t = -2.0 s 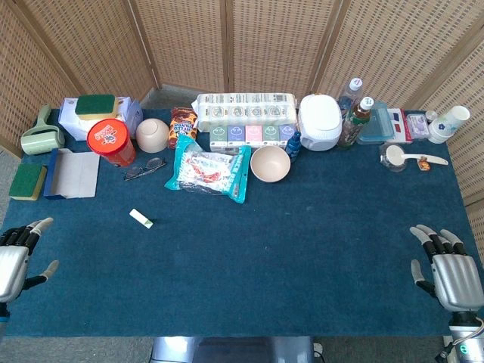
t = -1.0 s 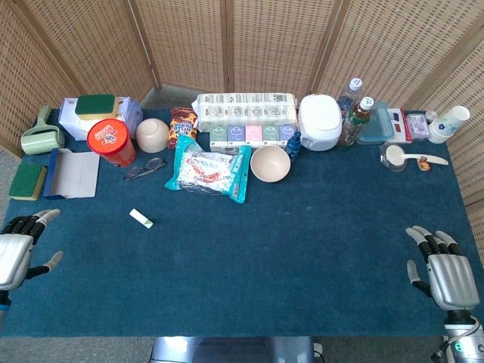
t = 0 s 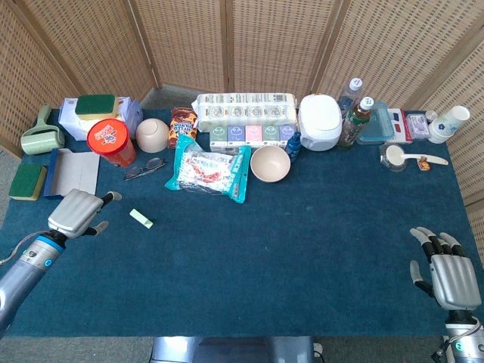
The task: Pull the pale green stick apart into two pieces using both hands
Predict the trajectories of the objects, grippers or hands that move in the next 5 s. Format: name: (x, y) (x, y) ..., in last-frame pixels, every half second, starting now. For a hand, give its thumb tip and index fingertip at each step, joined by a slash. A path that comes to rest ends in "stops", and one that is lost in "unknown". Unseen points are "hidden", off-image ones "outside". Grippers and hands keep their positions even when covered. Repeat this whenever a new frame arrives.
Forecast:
left robot hand: (107, 222)/(120, 197) (115, 226)/(124, 208) (126, 228)/(134, 210) (133, 223)/(141, 207) (138, 223)/(146, 208) (140, 224)/(148, 209) (142, 224)/(150, 209) (147, 221)/(154, 206) (149, 219)/(157, 204) (135, 219)/(142, 205) (137, 219)/(143, 206)
right robot hand: (413, 262)/(411, 230) (416, 264)/(415, 232) (421, 266)/(420, 235) (425, 269)/(425, 237) (427, 270)/(428, 239) (429, 271)/(430, 240) (430, 273)/(432, 242) stops

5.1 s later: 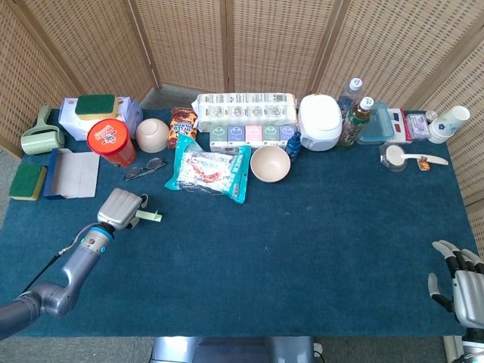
pale green stick-shaped note pad: (149, 216) (149, 216) (149, 216) (147, 217) (148, 215) (155, 220) (167, 234) (183, 239) (199, 239) (208, 237) (213, 237)
pale green paper strip: (149, 216) (149, 216) (149, 216) (147, 217) (148, 215) (155, 220) (167, 234) (183, 239) (199, 239) (208, 237) (213, 237)
left robot hand: (138, 219)/(144, 206) (138, 219)/(143, 208) (139, 219)/(143, 209) (138, 219)/(141, 211) (139, 217)/(141, 209) (145, 221)/(148, 213) (156, 233)/(160, 225) (173, 236)/(178, 228) (188, 235)/(194, 228) (197, 233)/(204, 226) (203, 232)/(209, 225)
right robot hand: (432, 275)/(433, 244) (433, 275)/(436, 244) (434, 277)/(437, 246) (435, 278)/(437, 248) (430, 276)/(431, 248) (403, 265)/(403, 238) (367, 248)/(365, 220) (343, 237)/(342, 208) (327, 238)/(330, 203) (314, 243)/(318, 210) (302, 244)/(300, 226)

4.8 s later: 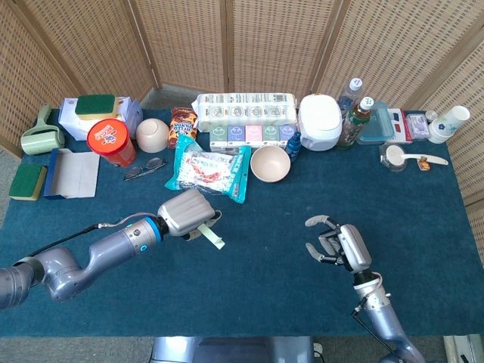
pale green stick-shaped note pad: (211, 236) (216, 238) (221, 238) (224, 238) (227, 238) (228, 238) stops
pale green paper strip: (211, 236) (216, 238) (221, 238) (224, 238) (227, 238) (228, 238) stops
left robot hand: (200, 231)/(207, 225) (206, 233)/(213, 226) (211, 232)/(217, 226) (215, 232)/(221, 226) (217, 232)/(224, 226) (218, 232)/(225, 226) stops
right robot hand: (308, 244)/(306, 224) (293, 244)/(291, 228) (276, 248)/(272, 235) (263, 249)/(257, 237) (255, 248)/(248, 235) (250, 249)/(241, 236) (245, 250)/(236, 236) (245, 250)/(236, 234) (246, 250)/(238, 238) (245, 251)/(239, 241) (244, 250)/(241, 244)

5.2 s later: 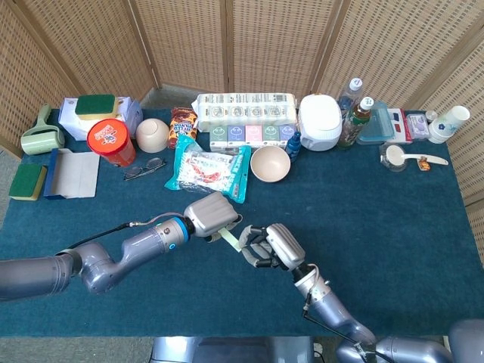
pale green stick-shaped note pad: (231, 240) (229, 238) (225, 236) (221, 234) (210, 231) (193, 226) (185, 223) (179, 220) (169, 217) stops
pale green paper strip: (231, 239) (230, 238) (229, 237) (233, 238) (260, 241) (277, 241) (272, 241) stops
left robot hand: (221, 234)/(228, 228) (220, 233)/(226, 227) (216, 232)/(222, 226) (211, 231)/(217, 225) (201, 228)/(206, 222) (183, 224)/(188, 217) (174, 221)/(179, 214) (172, 218)/(179, 206) (169, 217)/(180, 193) (116, 227)/(120, 198) (58, 253)/(53, 225)
right robot hand: (244, 249)/(241, 245) (244, 248)/(242, 244) (246, 246)/(244, 243) (250, 245)/(249, 242) (261, 243)/(259, 239) (282, 244)/(279, 225) (294, 244)/(289, 206) (303, 240)/(299, 201) (311, 236)/(309, 197) (346, 227)/(348, 191) (375, 239)/(376, 203)

